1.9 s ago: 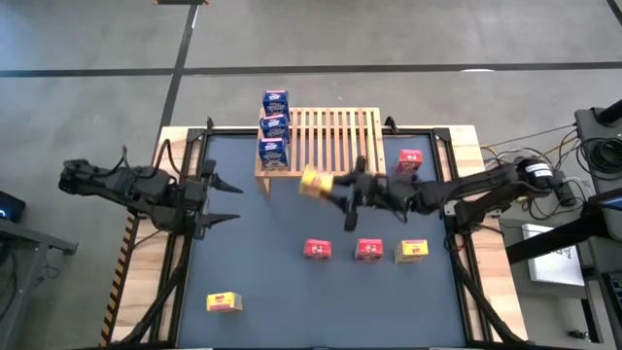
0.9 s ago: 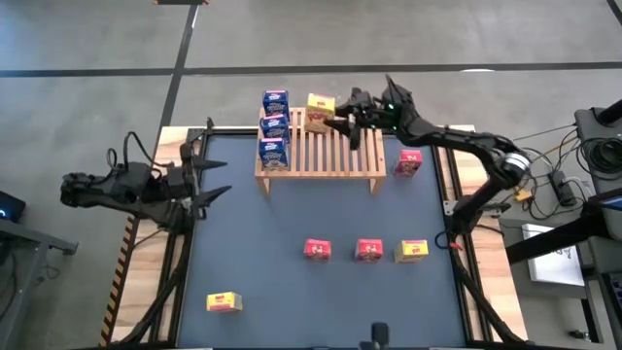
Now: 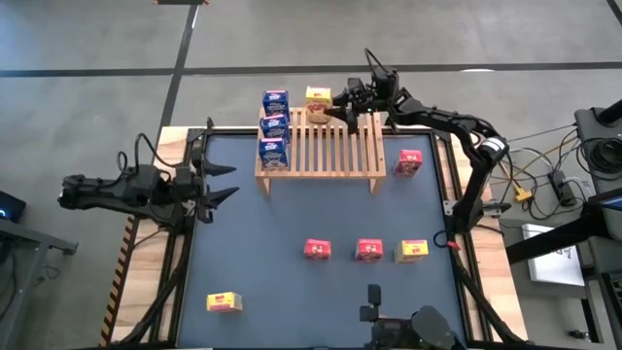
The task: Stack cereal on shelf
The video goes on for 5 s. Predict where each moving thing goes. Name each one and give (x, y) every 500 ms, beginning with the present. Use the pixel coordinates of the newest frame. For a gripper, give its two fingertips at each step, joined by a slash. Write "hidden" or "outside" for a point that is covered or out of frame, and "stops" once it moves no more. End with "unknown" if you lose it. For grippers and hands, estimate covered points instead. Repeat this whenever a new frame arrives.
robot's left gripper: (238, 170)/(240, 187) (240, 175)/(241, 193) (246, 178)/(247, 196) stops
robot's right gripper: (325, 110)/(326, 103) (326, 114)/(325, 106) (326, 114)/(325, 106) (325, 113)/(325, 106) (321, 115)/(322, 107) (321, 114)/(322, 107) (321, 116)/(322, 106) (328, 121)/(329, 109) (334, 122)/(334, 110) (331, 120)/(333, 109) (326, 118)/(330, 106)

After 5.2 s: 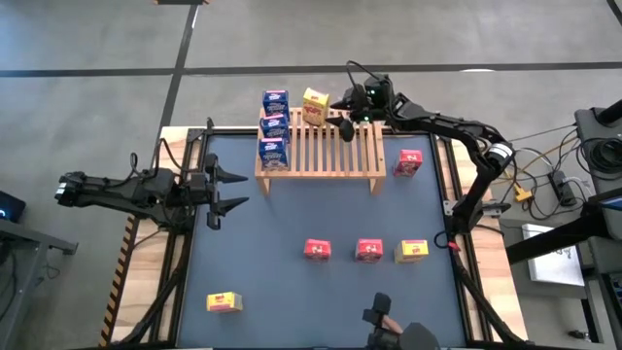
robot's left gripper: (249, 180)/(250, 197) (249, 180)/(250, 197) (250, 182)/(251, 199) (252, 184)/(253, 200) (253, 189)/(254, 204) (244, 200)/(245, 214) (245, 216)/(245, 230) (239, 231)/(239, 245) (235, 242)/(235, 258) (235, 256)/(234, 272) (235, 277)/(234, 299)
robot's right gripper: (326, 118)/(331, 106) (330, 120)/(335, 109) (345, 130)/(350, 117) (359, 140)/(363, 127) stops

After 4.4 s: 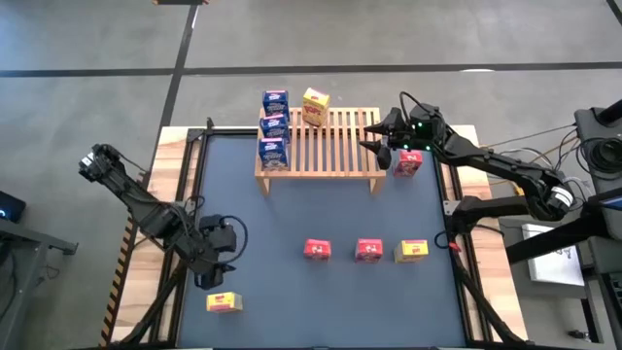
robot's left gripper: (234, 251)/(234, 267) (235, 273)/(234, 292) (224, 287)/(226, 313) (218, 288)/(220, 312) (219, 289)/(220, 311) (220, 290)/(221, 307) (225, 286)/(226, 303) stops

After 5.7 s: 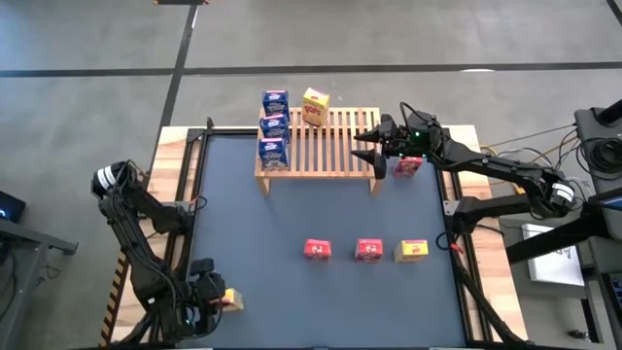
yellow cereal box: (224, 300) (230, 287) (236, 272) (239, 251) (243, 242) (249, 237) (256, 232) (264, 227) (267, 224) stops
robot's left gripper: (228, 293)/(228, 303) (228, 284)/(229, 295) (234, 265)/(235, 276) (235, 243)/(236, 255) (235, 231)/(237, 242) (239, 226)/(242, 237) (249, 224)/(252, 236) (259, 221)/(261, 233) (261, 217)/(264, 229) stops
robot's right gripper: (351, 150)/(354, 138) (351, 149)/(353, 137) (348, 159)/(348, 145) (346, 164)/(346, 149) (344, 168)/(343, 152) (343, 176)/(341, 160) (343, 186)/(340, 169) (343, 193)/(338, 173) (327, 212)/(321, 187) (297, 228)/(290, 203) (283, 232)/(277, 207)

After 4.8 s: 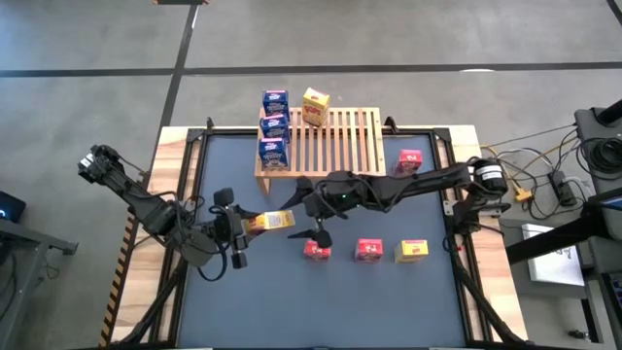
yellow cereal box: (270, 222) (270, 223) (270, 223) (270, 222) (279, 207) (297, 173) (315, 139) (320, 125) (317, 124) (318, 121) (320, 120)
robot's left gripper: (265, 215)/(267, 227) (265, 216)/(268, 228) (265, 216)/(268, 228) (265, 212)/(269, 233) (255, 204)/(260, 228) (243, 192)/(248, 217) (236, 196)/(237, 221) stops
robot's right gripper: (288, 234)/(281, 209) (282, 230)/(276, 209) (281, 226)/(278, 214) (281, 225)/(278, 214) (290, 222)/(287, 210) (323, 177)/(323, 166) (332, 140)/(334, 131) (321, 135)/(323, 128) (323, 132)/(325, 125) (325, 129)/(327, 122) (326, 127)/(329, 119)

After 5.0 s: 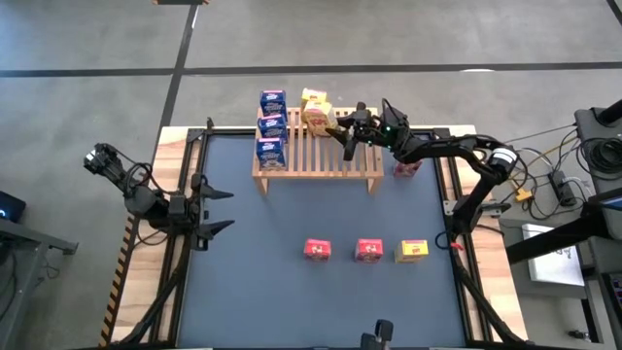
yellow cereal box: (320, 120) (319, 125) (320, 131) (318, 133) (311, 134) stops
robot's left gripper: (234, 197)/(234, 221) (234, 197)/(234, 221) (234, 197)/(234, 221) (234, 197)/(234, 221) (234, 197)/(234, 221) (235, 197)/(235, 221) (236, 199)/(236, 223) (236, 199)/(236, 223) (243, 207)/(243, 230) (249, 215)/(248, 238) (254, 216)/(254, 239)
robot's right gripper: (326, 127)/(329, 119) (326, 132)/(327, 124) (329, 138)/(329, 130) (326, 143)/(326, 134) (318, 142)/(318, 134) (317, 144)/(316, 133) (318, 145)/(318, 133) (326, 143)/(327, 131) (341, 155)/(342, 142) (351, 175)/(351, 162) (355, 175)/(355, 162)

